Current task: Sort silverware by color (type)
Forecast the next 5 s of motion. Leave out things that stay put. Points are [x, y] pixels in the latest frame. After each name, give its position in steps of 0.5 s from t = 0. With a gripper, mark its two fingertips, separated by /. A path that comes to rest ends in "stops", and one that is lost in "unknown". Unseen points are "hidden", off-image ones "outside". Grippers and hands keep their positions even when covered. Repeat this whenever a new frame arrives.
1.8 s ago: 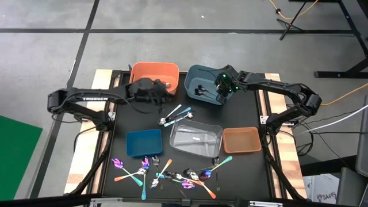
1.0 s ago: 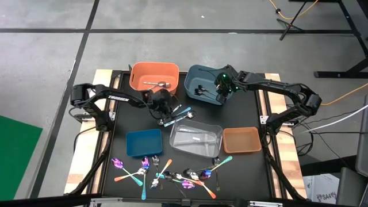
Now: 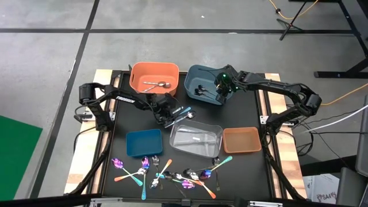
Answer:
silver spoon: [169, 116] [170, 113] [170, 109] [171, 106] [162, 87] [157, 79] [158, 81] [156, 84] [154, 85] stops
left gripper: [170, 121]/[164, 116] [170, 117]/[165, 113] [169, 113]/[166, 110] [168, 110]/[167, 108] [162, 91]/[159, 90] [159, 84]/[156, 83] [161, 84]/[158, 83] [161, 86]/[158, 85] [159, 89]/[159, 84] [158, 91]/[162, 83] [159, 92]/[164, 84]

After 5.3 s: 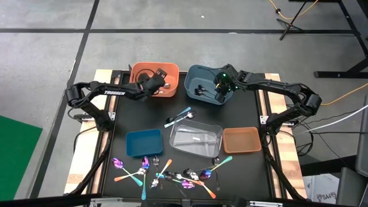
left gripper: [160, 93]/[165, 85] [169, 91]/[174, 82] [177, 96]/[184, 84] [176, 107]/[184, 93] [175, 111]/[182, 96] [167, 112]/[176, 96] [150, 113]/[159, 97] [140, 114]/[150, 97] stops
right gripper: [221, 102]/[216, 96] [221, 102]/[216, 96] [221, 102]/[216, 96] [221, 102]/[216, 96] [217, 103]/[212, 97] [210, 109]/[206, 101] [202, 114]/[197, 108] [197, 117]/[191, 111] [197, 117]/[190, 111] [199, 116]/[192, 109] [200, 116]/[192, 109]

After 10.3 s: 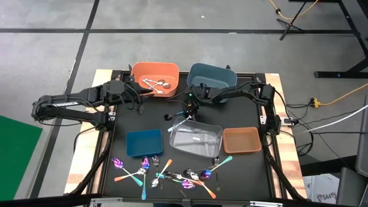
dark spoon with bluish handle: [177, 114] [177, 114] [177, 114] [177, 114] [177, 114] [177, 114] [177, 114] [177, 114] [178, 111] [183, 103] [195, 94]
left gripper: [140, 114]/[149, 98] [140, 114]/[149, 98] [140, 114]/[149, 98] [140, 114]/[149, 98] [140, 114]/[149, 98] [140, 114]/[149, 98] [140, 114]/[149, 98] [140, 114]/[149, 98] [140, 114]/[149, 98] [143, 114]/[152, 99] [151, 116]/[159, 101]
right gripper: [194, 118]/[186, 112] [193, 119]/[186, 112] [192, 119]/[185, 112] [190, 120]/[184, 112] [190, 120]/[184, 113] [189, 118]/[184, 112] [187, 116]/[185, 112] [188, 115]/[186, 111] [190, 112]/[188, 108] [196, 105]/[194, 102] [207, 98]/[205, 94]

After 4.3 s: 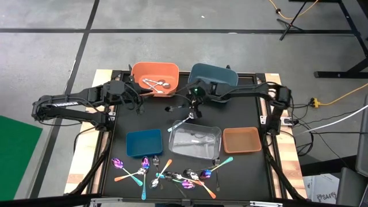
dark spoon with bluish handle: [178, 107] [190, 98] [202, 88] [209, 83] stops
left gripper: [140, 114]/[149, 98] [148, 115]/[156, 100] [156, 117]/[163, 103] [164, 116]/[171, 103] [172, 112]/[180, 99] [179, 115]/[187, 104] [185, 120]/[193, 112] [188, 124]/[195, 116] stops
right gripper: [192, 108]/[190, 105] [202, 100]/[201, 97] [213, 93]/[211, 90] [219, 90]/[216, 86] [220, 93]/[214, 86] [219, 95]/[213, 87] stops

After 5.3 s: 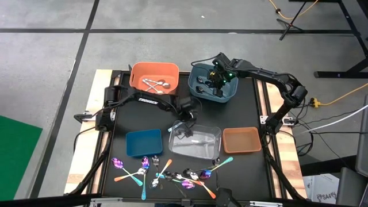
silver spoon: [183, 121] [183, 121] [183, 122] [183, 119] [181, 110] [174, 102] [165, 94] [157, 87] stops
left gripper: [189, 123]/[192, 118] [189, 122]/[191, 118] [188, 121]/[189, 118] [187, 117]/[187, 114] [185, 107]/[184, 104] [178, 100]/[177, 97] [169, 95]/[169, 90] [160, 89]/[161, 84] [158, 89]/[160, 83] stops

